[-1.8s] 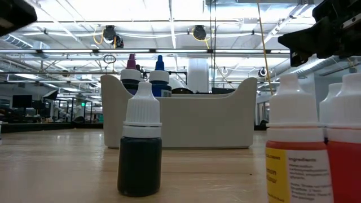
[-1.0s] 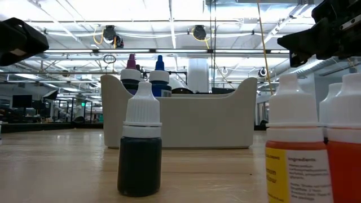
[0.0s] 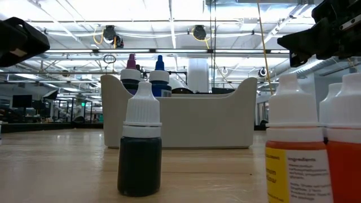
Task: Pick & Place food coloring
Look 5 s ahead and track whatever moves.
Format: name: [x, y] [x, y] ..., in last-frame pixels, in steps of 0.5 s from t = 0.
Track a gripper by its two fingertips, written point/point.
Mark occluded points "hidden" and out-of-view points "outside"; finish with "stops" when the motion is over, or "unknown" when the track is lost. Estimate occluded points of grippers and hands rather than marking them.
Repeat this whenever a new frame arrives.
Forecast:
orange food coloring bottle: hidden hidden hidden hidden hidden hidden hidden [115, 0] [178, 36] [218, 69] hidden
robot's left gripper: outside outside outside outside outside outside outside outside [206, 13]/[205, 6] [222, 80]/[223, 79] [227, 102]/[228, 103]

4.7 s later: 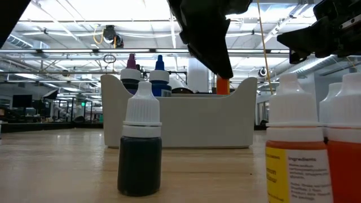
robot's left gripper: [230, 80]/[231, 79] [227, 106]/[228, 107] [225, 120]/[226, 122] [223, 129]/[224, 131] [225, 129]/[227, 132] [227, 81]/[232, 76] [149, 6]/outside outside [89, 38]/[82, 32] [69, 2]/[69, 1] [61, 17]/[61, 17]

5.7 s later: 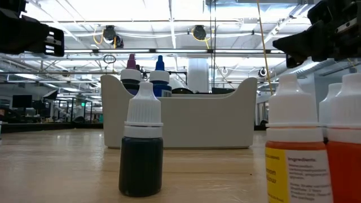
robot's left gripper: [45, 27]/[44, 27] [59, 39]/[58, 39] [63, 19]/[59, 18] [63, 18]/[59, 16] [63, 17]/[59, 16] [63, 16]/[59, 14] [63, 11]/[59, 9] stops
robot's right gripper: [276, 41]/[276, 41] [274, 46]/[274, 46] [275, 47]/[275, 47] [275, 47]/[275, 47] [273, 35]/[273, 35] outside outside outside outside outside outside

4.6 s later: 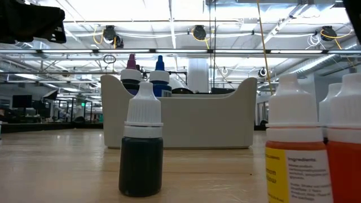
orange food coloring bottle with white label: hidden hidden hidden hidden hidden hidden hidden [320, 21] [300, 32] [257, 19] [209, 56]
robot's right gripper: outside outside outside outside outside outside outside outside [304, 19]/[299, 23] [261, 6]/[258, 10] [199, 45]/[199, 48]

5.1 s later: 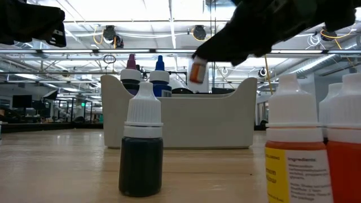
orange food coloring bottle with white label: [199, 66] [191, 94] [190, 98] [186, 94] hidden hidden hidden hidden hidden hidden hidden
robot's right gripper: [193, 55]/[192, 58] [182, 89]/[183, 90] [183, 95]/[183, 96] [177, 85]/[177, 86] [177, 116]/[178, 116] [176, 116]/[178, 116] [175, 93]/[177, 95] outside/[207, 3] [278, 5]/[278, 5] [297, 8]/[297, 8] [305, 26]/[305, 26]

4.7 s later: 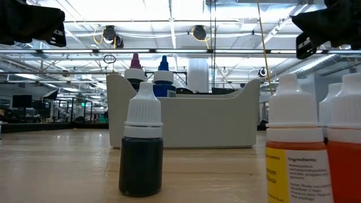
red food coloring bottle: hidden hidden hidden hidden hidden hidden hidden hidden hidden [0, 138] [32, 55]
robot's left gripper: [63, 13]/[59, 11] [63, 15]/[59, 14] [63, 9]/[59, 6] outside outside outside [39, 121]/outside [17, 150]/outside [10, 141]/outside outside [12, 57]/outside
robot's right gripper: [297, 16]/[297, 16] [311, 25]/[311, 25] [310, 40]/[310, 40] [310, 37]/[310, 37] [309, 32]/[309, 32] stops

